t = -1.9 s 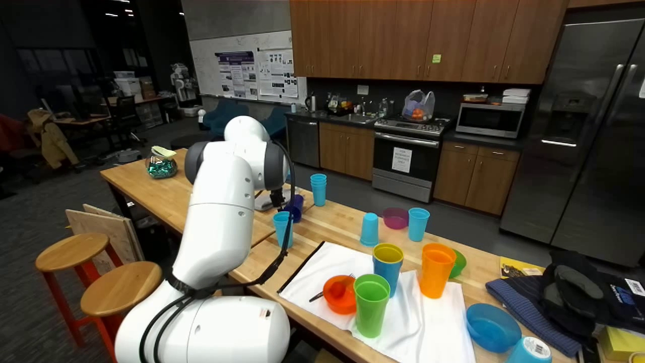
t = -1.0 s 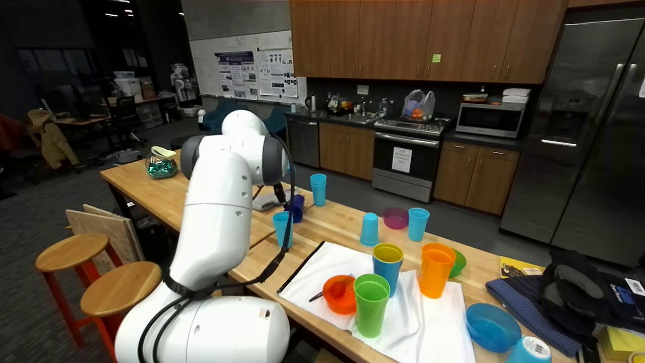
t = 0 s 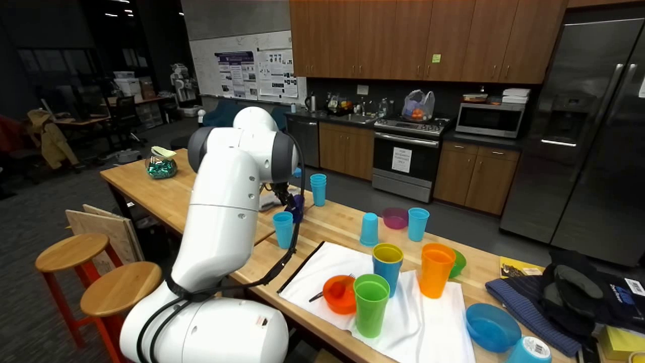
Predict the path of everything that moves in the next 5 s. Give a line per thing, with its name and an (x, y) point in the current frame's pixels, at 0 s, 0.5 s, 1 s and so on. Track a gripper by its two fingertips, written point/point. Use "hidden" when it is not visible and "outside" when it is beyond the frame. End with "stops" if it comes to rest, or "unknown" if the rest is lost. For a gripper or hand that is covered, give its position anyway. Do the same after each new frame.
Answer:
dark blue cup: (295, 208) (297, 209) (301, 209) (309, 209) stops
gripper: (286, 204)/(295, 212) (288, 207)/(295, 213) (289, 210)/(292, 212) (290, 211)/(290, 211) (288, 210)/(291, 212) (272, 206)/(280, 213) (276, 206)/(284, 216) (281, 203)/(286, 212) (281, 206)/(286, 215) (283, 207)/(288, 215) (299, 181)/(306, 188)

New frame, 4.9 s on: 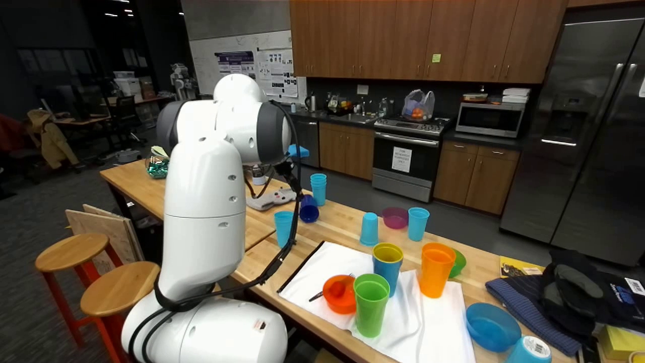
gripper: (297, 189)/(304, 197) (298, 179)/(305, 186) (299, 183)/(306, 190) (293, 191)/(301, 201) (292, 197)/(300, 210) (300, 204)/(307, 217) (305, 204)/(313, 217) stops

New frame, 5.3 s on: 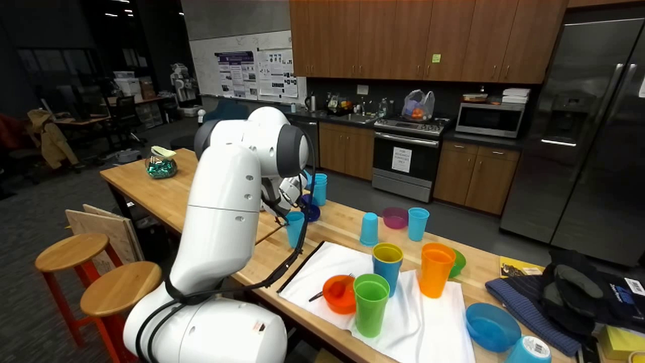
dark blue cup: (310, 208) (315, 208) (322, 213) (320, 212) (308, 208) (297, 203) (296, 188) (293, 185) (278, 184) (262, 183) (252, 181)
gripper: (304, 202)/(312, 213) (306, 206)/(309, 209) (306, 209)/(306, 209) (304, 208)/(304, 209) (291, 204)/(291, 204) (282, 193)/(283, 194) (281, 178)/(281, 179) (279, 179)/(280, 179) (264, 172)/(264, 173) (248, 162)/(248, 163) (246, 162)/(246, 163)

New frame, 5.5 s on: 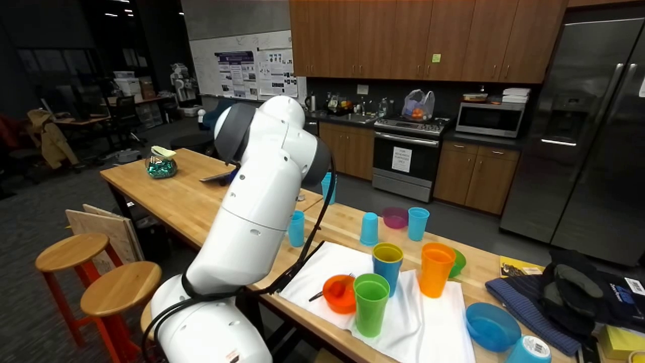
dark blue cup: (244, 179) (241, 187) (238, 195) (237, 201) hidden hidden hidden hidden hidden hidden (232, 219)
gripper: (239, 168)/(239, 169) (232, 173)/(231, 174) (234, 183)/(233, 183) (237, 185)/(236, 186) (240, 187)/(238, 188) (240, 186)/(236, 191) (245, 186)/(237, 196) (257, 184)/(245, 200) (253, 178)/(243, 195) stops

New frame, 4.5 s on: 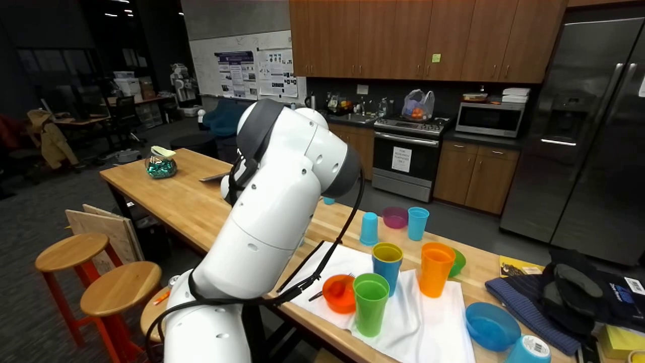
gripper: (250, 178)/(241, 195) (250, 178)/(240, 195) (245, 169)/(234, 185) (245, 168)/(234, 184) (245, 168)/(234, 184) (245, 168)/(234, 184) (248, 167)/(240, 184) (262, 150)/(255, 167) (254, 149)/(244, 167) (262, 165)/(252, 181) (255, 172)/(253, 187)

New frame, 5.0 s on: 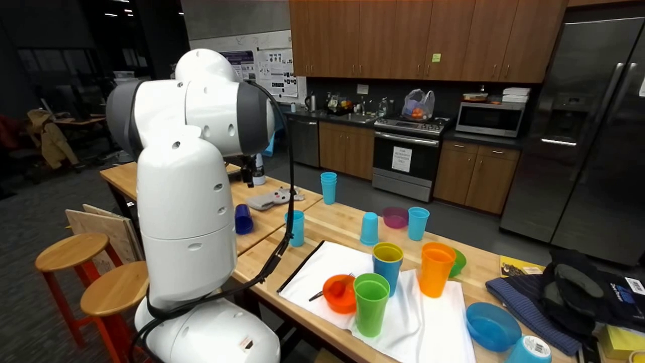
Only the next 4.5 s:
gripper: (255, 172)/(253, 187) (248, 175)/(253, 188) (248, 175)/(253, 188) (271, 185)/(275, 195) (289, 178)/(294, 187) (290, 178)/(299, 185) (293, 181)/(304, 187) (312, 183)/(325, 184) (324, 176)/(339, 177) (316, 163)/(334, 164)

